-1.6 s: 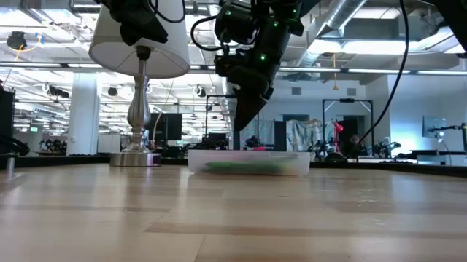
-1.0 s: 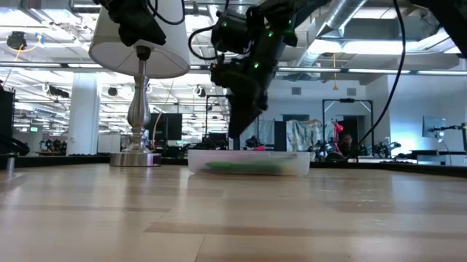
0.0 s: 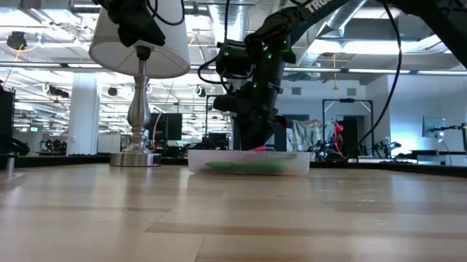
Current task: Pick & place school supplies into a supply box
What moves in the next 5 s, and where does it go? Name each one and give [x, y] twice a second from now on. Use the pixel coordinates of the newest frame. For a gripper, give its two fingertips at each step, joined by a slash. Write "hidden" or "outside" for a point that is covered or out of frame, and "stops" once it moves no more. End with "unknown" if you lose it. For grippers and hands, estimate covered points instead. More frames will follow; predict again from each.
clear supply box with pink lid: [249, 162] [249, 163] [251, 164] [255, 166] [269, 169] [284, 172] [284, 172] [284, 172] [284, 172] [289, 172] [293, 172]
pink pen: [256, 150] [239, 154] [229, 156] [231, 156] [240, 156] [251, 156] [251, 156] [251, 156] [251, 156] [255, 156] [261, 156]
robot's left gripper: [165, 43]/[164, 40] [165, 43]/[165, 40] [165, 43]/[165, 40] [165, 43]/[165, 41] [171, 42]/[171, 40] [183, 60]/[182, 58] [183, 118]/[180, 117] [192, 119]/[188, 120] [197, 137]/[193, 138] [201, 151]/[198, 153] [186, 157]/[182, 158]
robot's right gripper: [245, 154]/[250, 155] [242, 154]/[248, 155] [247, 155]/[254, 156] [251, 156]/[259, 158] [273, 156]/[281, 159] [263, 110]/[274, 115] [278, 46]/[291, 58] [308, 93]/[328, 109] [315, 146]/[335, 155] [337, 157]/[358, 165] [363, 164]/[379, 166]

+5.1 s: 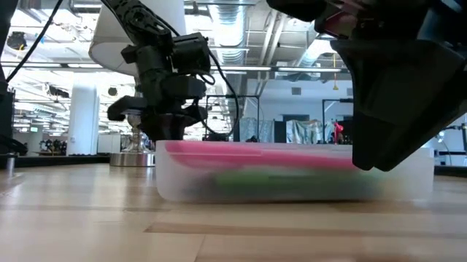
clear supply box with pink lid: [294, 172] [288, 171] [287, 170] [287, 170] [287, 170] [286, 171] [280, 169] [274, 161] [269, 149] [255, 138] [242, 127]
pink pen: [263, 156] [266, 156] [266, 156] [266, 156] [267, 156] [275, 157] [283, 157] [284, 157] [280, 157] [268, 157] [255, 157]
robot's left gripper: [179, 159]/[174, 160] [161, 163]/[155, 163] [185, 157]/[181, 159] [192, 174]/[188, 175] [190, 175]/[186, 176] [187, 175]/[182, 175] [179, 173]/[174, 172] [187, 143]/[182, 142] [192, 119]/[186, 118] [196, 103]/[189, 102] [191, 93]/[184, 90]
robot's right gripper: [362, 164]/[377, 165] [355, 170]/[368, 170] [398, 176]/[416, 178] [378, 178]/[397, 181] [363, 203]/[379, 205] [345, 200]/[359, 200] [338, 199]/[351, 199] [338, 199]/[350, 199] [329, 198]/[342, 197] [315, 194]/[328, 194] [295, 189]/[308, 189]

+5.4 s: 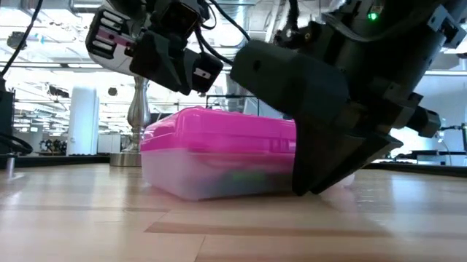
clear supply box with pink lid: [247, 154] [247, 154] [233, 153] [212, 152] [194, 148] [186, 146] [193, 150] [204, 154] [210, 154] [215, 154] [222, 155]
pink pen: [254, 158] [254, 158] [247, 158] [236, 157] [225, 154] [221, 154] hidden hidden hidden hidden hidden
robot's left gripper: [188, 91]/[180, 88] [192, 147]/[186, 147] [164, 158]/[156, 156] [144, 161]/[135, 158] [126, 176]/[118, 174] [121, 176]/[112, 174] [136, 171]/[129, 170] [149, 164]/[142, 163] [154, 157]/[147, 155] [162, 156]/[156, 155] [171, 151]/[166, 151]
robot's right gripper: [299, 188]/[311, 187] [317, 188]/[330, 187] [300, 184]/[311, 182] [279, 181]/[288, 178] [259, 179]/[267, 175] [246, 180]/[252, 176] [263, 166]/[272, 165] [283, 161]/[295, 162] [270, 138]/[285, 142] [275, 90]/[291, 102] [236, 92]/[249, 101]

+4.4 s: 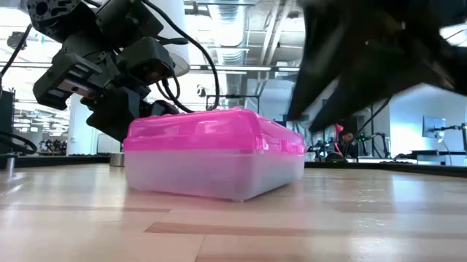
clear supply box with pink lid: [214, 154] [221, 155] [228, 156] [227, 156] [228, 156] [233, 156] [237, 156] stops
pink pen: hidden hidden hidden hidden [258, 176] [266, 176] [269, 176] [270, 176] [271, 176] stops
robot's left gripper: [161, 156]/[155, 155] [171, 151]/[166, 151] [169, 154]/[163, 153] [169, 153]/[164, 152] [174, 147]/[169, 146] [179, 135]/[174, 133] [181, 135]/[176, 134] [182, 137]/[178, 135] [182, 137]/[178, 136] [176, 149]/[172, 148] [185, 132]/[182, 130]
robot's right gripper: [293, 121]/[310, 130] [237, 81]/[251, 91] [255, 124]/[268, 128] [248, 132]/[259, 134] [273, 114]/[283, 116] [268, 122]/[277, 123] [257, 135]/[266, 136] [257, 141]/[266, 142] [258, 116]/[264, 117] [285, 53]/[290, 53] [329, 32]/[334, 33]

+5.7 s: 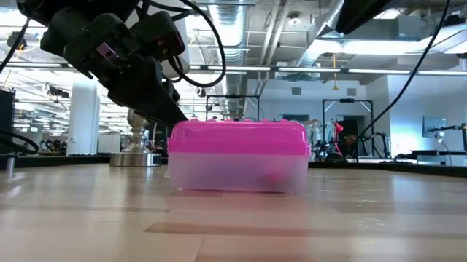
clear supply box with pink lid: [239, 156] [239, 156] [239, 156] [243, 156] [249, 156] [250, 156] [250, 156] [247, 155] stops
pink pen: [275, 177] [275, 177] [275, 177] [279, 177] [285, 178] [286, 178] [286, 178] [282, 176] [278, 175] stops
robot's left gripper: [190, 127]/[188, 125] [195, 124]/[192, 122] [201, 82]/[198, 78] [173, 128]/[173, 127] [187, 134]/[187, 134] [187, 136]/[187, 135] [176, 145]/[175, 145] [187, 138]/[186, 136] [187, 141]/[186, 139] [196, 146]/[195, 145] [195, 144]/[194, 143]
robot's right gripper: [339, 32]/[344, 34] [328, 28]/[332, 30] [323, 17]/[326, 20] [317, 19]/[320, 23] [312, 24]/[316, 27] [314, 35]/[318, 37] [294, 84]/[298, 89] [298, 122]/[302, 127] [288, 133]/[292, 136] [291, 133]/[294, 137] [290, 142]/[294, 144]

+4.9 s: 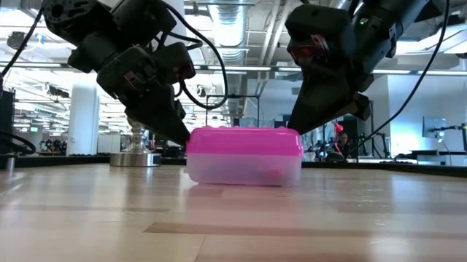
clear supply box with pink lid: [244, 156] [245, 156] [245, 156] [245, 156] [244, 156] [245, 156] [245, 156] [245, 156] [246, 156] [247, 156] [255, 156]
pink pen: [275, 173] [277, 172] [277, 172] [277, 172] [277, 172] [277, 172] [277, 172] [277, 172] [278, 172] [279, 172] [287, 172]
robot's right gripper: [290, 140]/[293, 143] [291, 144]/[295, 146] [289, 142]/[293, 145] [288, 141]/[292, 144] [288, 141]/[292, 144] [288, 141]/[292, 144] [290, 140]/[293, 143] [290, 140]/[293, 143] [292, 142]/[295, 144] [292, 137]/[296, 140] [297, 115]/[301, 118]

